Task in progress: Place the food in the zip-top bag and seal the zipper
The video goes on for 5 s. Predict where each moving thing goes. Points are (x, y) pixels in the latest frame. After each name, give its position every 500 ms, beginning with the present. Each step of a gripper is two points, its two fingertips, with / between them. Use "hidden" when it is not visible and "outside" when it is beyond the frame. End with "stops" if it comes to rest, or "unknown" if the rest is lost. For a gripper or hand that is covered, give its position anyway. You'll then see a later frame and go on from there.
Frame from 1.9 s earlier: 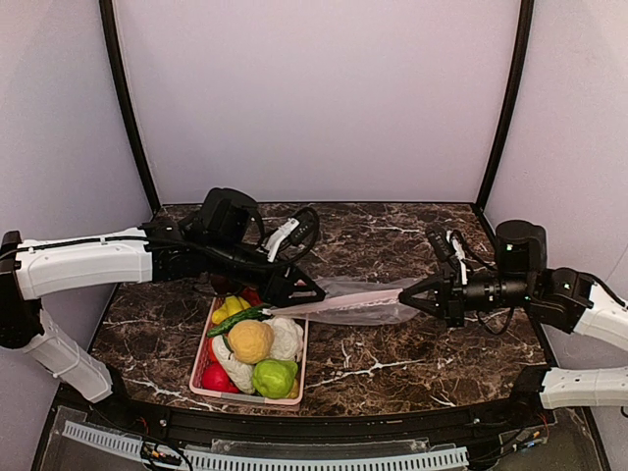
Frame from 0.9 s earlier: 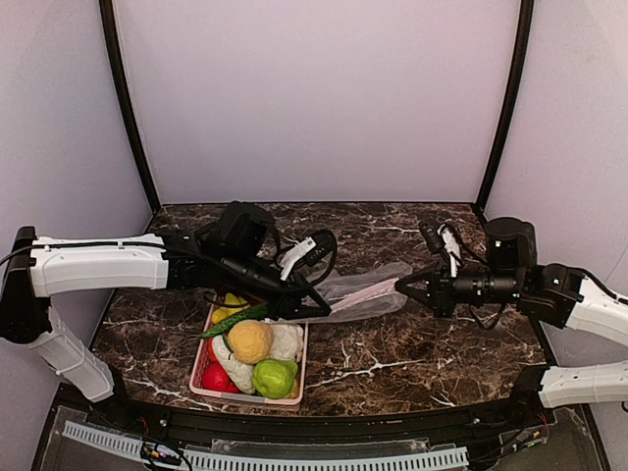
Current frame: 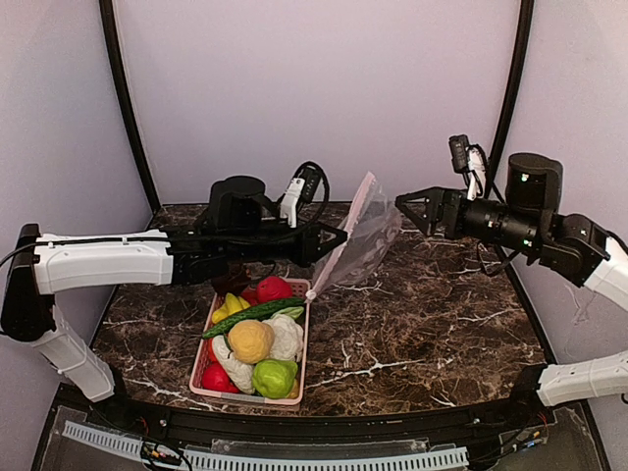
clear zip-top bag with pink zipper: (357, 238) (365, 217) (359, 229) (359, 228) (358, 227) (356, 228) (355, 229) (354, 228) stops
left gripper: (347, 235)/(345, 238) (351, 214)/(349, 218) (347, 231)/(345, 235) (346, 231)/(344, 235) stops
right gripper: (395, 199)/(396, 205) (361, 248)/(362, 254) (341, 260)/(342, 265) (336, 261)/(337, 265) (330, 261)/(331, 266) (323, 260)/(324, 267) (327, 270)/(328, 276) (330, 275)/(331, 280) (329, 271)/(330, 276) (328, 267)/(329, 272) (325, 265)/(326, 270)

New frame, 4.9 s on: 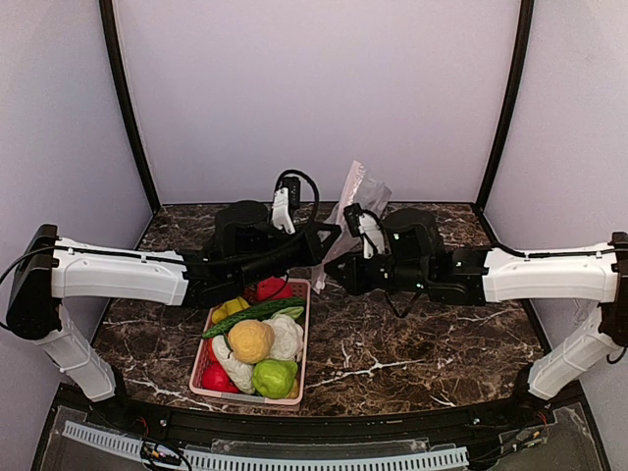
clear zip-top bag with pink zipper: (349, 225) (355, 232) (358, 237) (358, 239) (357, 241) (349, 238) (352, 249) (374, 246) (395, 237) (384, 244) (369, 247)
left gripper: (341, 228)/(341, 233) (345, 235)/(344, 240) (346, 253)/(345, 258) (347, 256)/(345, 261) (344, 254)/(342, 259) (331, 256)/(330, 260) (328, 258)/(327, 263) (351, 253)/(350, 257) (364, 259)/(363, 263) (332, 278)/(331, 284) (318, 284)/(317, 289)
right gripper: (324, 266)/(325, 271) (330, 259)/(331, 264) (336, 262)/(337, 267) (338, 265)/(339, 270) (341, 268)/(342, 273) (346, 268)/(347, 273) (347, 272)/(349, 277) (354, 263)/(355, 268) (368, 254)/(369, 259) (353, 280)/(355, 285) (335, 294)/(337, 299)

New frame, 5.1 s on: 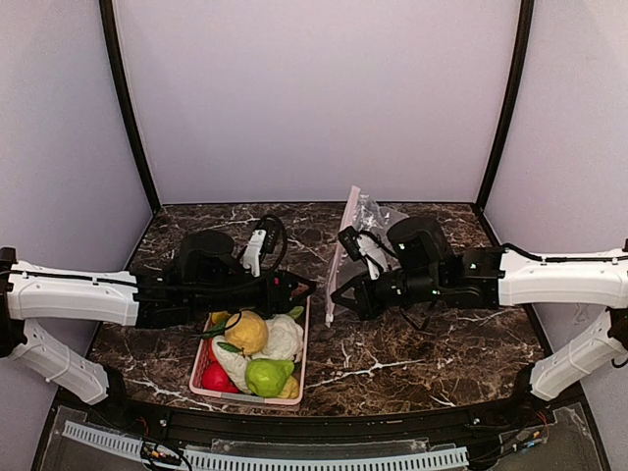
clear zip-top bag with pink zipper: (366, 247) (365, 247) (364, 249) (363, 251) (361, 249) (363, 248) (363, 251) (362, 255) (372, 262) (376, 266) (373, 269)
left gripper: (317, 284)/(316, 288) (334, 283)/(333, 288) (331, 278)/(330, 283) (333, 276)/(331, 281) (331, 271)/(329, 277) (336, 269)/(335, 274) (335, 268)/(333, 273) (322, 266)/(320, 270) (323, 263)/(322, 268) (347, 265)/(346, 270) (351, 264)/(349, 268)
right gripper: (331, 295)/(333, 300) (330, 294)/(332, 299) (330, 295)/(332, 300) (330, 296)/(332, 301) (346, 283)/(347, 288) (337, 240)/(338, 246) (348, 252)/(349, 258) (363, 253)/(364, 258) (371, 263)/(372, 268) (365, 267)/(366, 272) (362, 273)/(363, 278)

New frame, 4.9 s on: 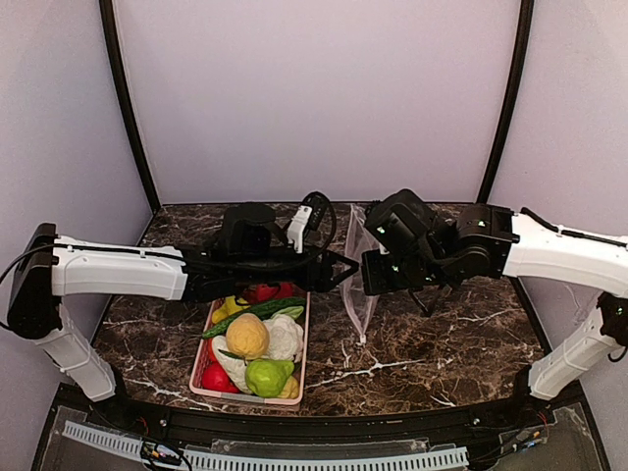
clear zip-top bag with pink zipper: (376, 268) (365, 273) (372, 278) (380, 288) (387, 287) (388, 288) (385, 287) stops
dark red fruit: hidden hidden hidden hidden (232, 278) (232, 278) (232, 278) (232, 278) (232, 278) (232, 278) (226, 264)
left gripper: (359, 264)/(357, 269) (328, 263)/(327, 267) (326, 261)/(324, 266) (337, 277)/(335, 282) (323, 265)/(321, 271) (253, 268)/(251, 283) (236, 264)/(236, 285) (241, 262)/(242, 284) (241, 264)/(242, 285) (241, 265)/(242, 286) (237, 253)/(236, 271)
right gripper: (360, 272)/(361, 277) (366, 278)/(367, 282) (374, 277)/(375, 282) (369, 286)/(370, 291) (372, 281)/(373, 286) (369, 281)/(370, 285) (366, 280)/(367, 285) (363, 280)/(364, 285) stops

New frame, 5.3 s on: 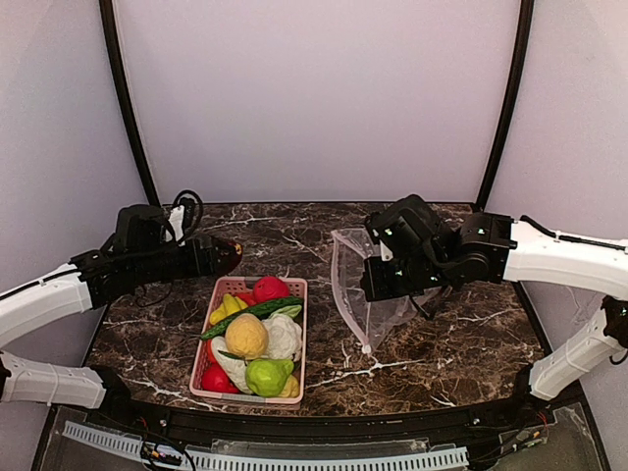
dark red fruit: (223, 256) (282, 264) (316, 275) (324, 280) (329, 279) (332, 282) (352, 294) (372, 307) (385, 316) stops
left gripper: (234, 246)/(232, 262) (291, 259)/(286, 272) (325, 270)/(321, 282) (335, 274)/(332, 288) (341, 272)/(339, 288) (344, 275)/(342, 290) (337, 269)/(335, 282) (329, 264)/(326, 273) (304, 269)/(303, 278) (255, 294)/(258, 307) (257, 303)/(261, 318)
right gripper: (360, 281)/(361, 286) (354, 277)/(354, 282) (348, 272)/(349, 277) (343, 269)/(344, 274) (340, 268)/(341, 273) (342, 273)/(343, 277) (346, 272)/(347, 277) (351, 272)/(352, 277) (355, 272)/(356, 276) stops

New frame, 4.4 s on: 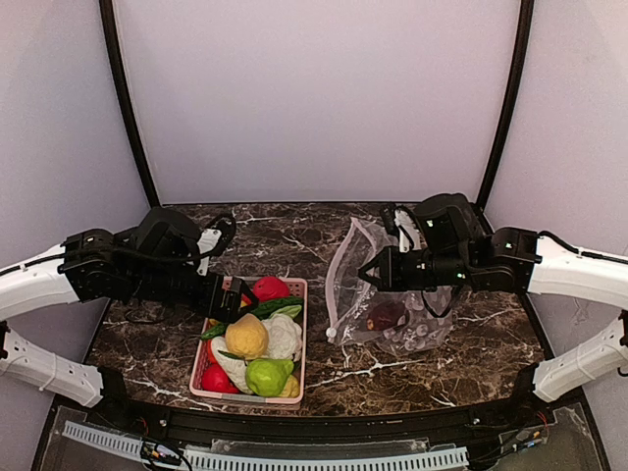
clear zip-top bag with pink zipper: (390, 291) (390, 292) (390, 292) (390, 292) (390, 290) (388, 290) (382, 290) (375, 289) (369, 289) (366, 293) (365, 298)
dark red fruit: (387, 316) (387, 316) (387, 317) (387, 317) (386, 315) (385, 316) (381, 317) (373, 316) (365, 316) (363, 322) (363, 329)
round yellow-orange fruit: (247, 337) (247, 337) (247, 337) (246, 337) (241, 336) (252, 324) (275, 304) (294, 291) (312, 279) (322, 278) (329, 281)
left gripper: (254, 292)/(257, 305) (257, 302)/(260, 316) (260, 311)/(263, 327) (261, 320)/(265, 336) (254, 318)/(260, 332) (263, 307)/(269, 320) (286, 290)/(290, 301) (305, 279)/(309, 289) (324, 267)/(327, 277) (335, 266)/(336, 277) (341, 268)/(341, 281)
right gripper: (358, 271)/(359, 276) (358, 272)/(359, 276) (359, 272)/(360, 277) (359, 273)/(360, 277) (360, 271)/(361, 276) (358, 273)/(359, 277) (354, 274)/(355, 279) (347, 276)/(348, 281) (339, 277)/(340, 282) stops

